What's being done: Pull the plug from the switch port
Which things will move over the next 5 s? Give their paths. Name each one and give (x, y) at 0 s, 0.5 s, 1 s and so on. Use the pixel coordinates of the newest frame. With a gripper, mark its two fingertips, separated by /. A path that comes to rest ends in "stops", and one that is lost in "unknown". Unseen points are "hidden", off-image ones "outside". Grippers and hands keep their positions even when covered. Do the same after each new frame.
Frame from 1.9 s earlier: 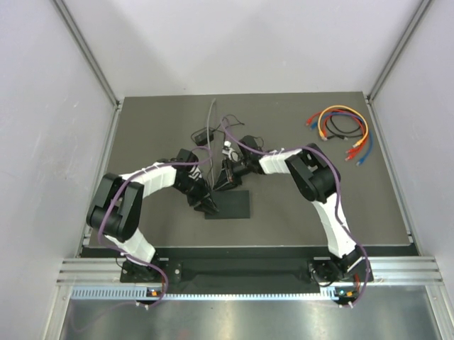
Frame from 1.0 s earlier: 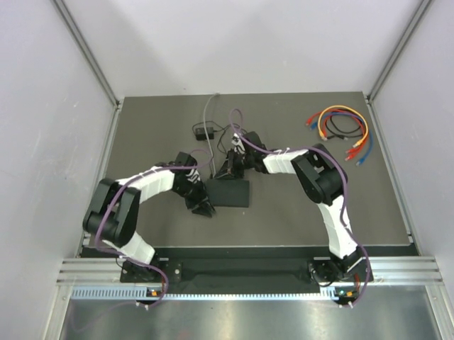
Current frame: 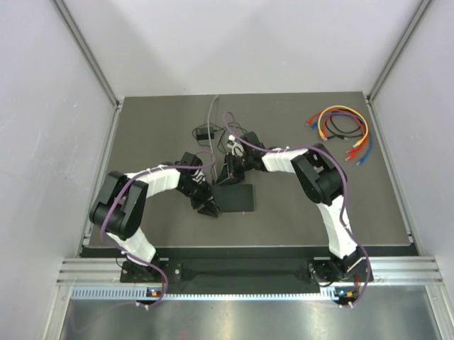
grey ethernet cable: (210, 138) (208, 138) (206, 140) (206, 140) (204, 138) (202, 133) (204, 134) (210, 138) (222, 146) (247, 139) (276, 120)
robot's left gripper: (217, 215)/(221, 213) (216, 216)/(220, 214) (223, 196)/(227, 194) (221, 210)/(224, 208) (221, 213)/(224, 210) (214, 226)/(218, 224) (213, 217)/(218, 215) (212, 202)/(217, 200) (198, 189)/(203, 186) (192, 186)/(196, 183) (193, 186)/(198, 183)
robot's right gripper: (216, 185)/(218, 185) (216, 186)/(216, 186) (215, 189)/(215, 189) (215, 188)/(215, 188) (215, 185)/(215, 185) (216, 179)/(216, 179) (231, 170)/(231, 170) (256, 158)/(256, 158) (278, 168)/(278, 168) (309, 162)/(309, 162) (322, 153)/(322, 153)

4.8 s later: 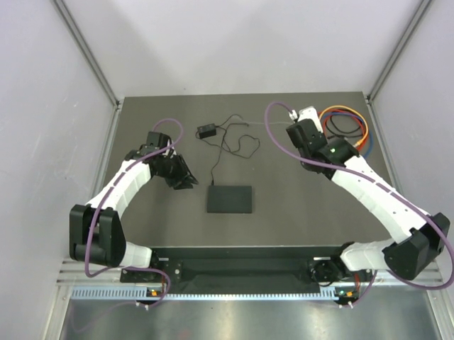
grey ethernet cable: (272, 123) (284, 114) (296, 105) (309, 105) (317, 119) (325, 133) (327, 137) stops
robot's left gripper: (193, 186)/(197, 183) (193, 188)/(198, 184) (195, 190)/(200, 187) (196, 192)/(200, 189) (195, 194)/(199, 191) (194, 195)/(199, 192) (198, 205)/(203, 201) (214, 201)/(217, 198) (213, 204)/(216, 200) (213, 204)/(216, 201) (213, 208)/(216, 204)
robot's right gripper: (322, 153)/(322, 153) (332, 142)/(332, 142) (317, 140)/(317, 140) (336, 133)/(336, 133) (342, 172)/(344, 174) (299, 148)/(315, 151) (231, 163)/(241, 164) (213, 173)/(218, 174) (209, 181)/(212, 182) (210, 185)/(213, 186) (208, 186)/(208, 186)

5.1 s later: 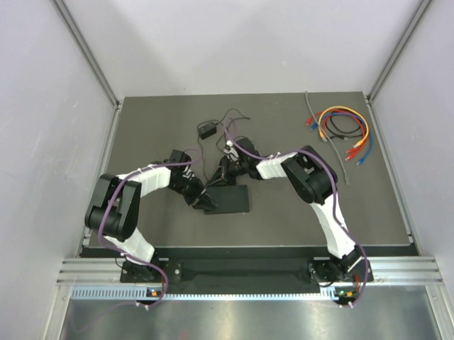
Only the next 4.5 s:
black network switch: (226, 200) (225, 198) (225, 194) (225, 193) (225, 193) (225, 193) (225, 193) (229, 191) stops
robot's left gripper: (213, 209)/(216, 206) (214, 211)/(217, 207) (208, 220)/(212, 216) (206, 210)/(210, 206) (203, 198)/(207, 194) (201, 200)/(206, 196) (210, 214)/(210, 214) (215, 209)/(215, 209) (220, 191)/(220, 191) (228, 173)/(228, 173)
robot's right gripper: (207, 186)/(207, 186) (206, 184)/(206, 184) (209, 172)/(209, 172) (210, 171)/(210, 171) (233, 153)/(233, 153) (247, 141)/(260, 141) (246, 162)/(246, 162) (243, 177)/(243, 177) (249, 195)/(249, 195) (229, 192)/(229, 192)

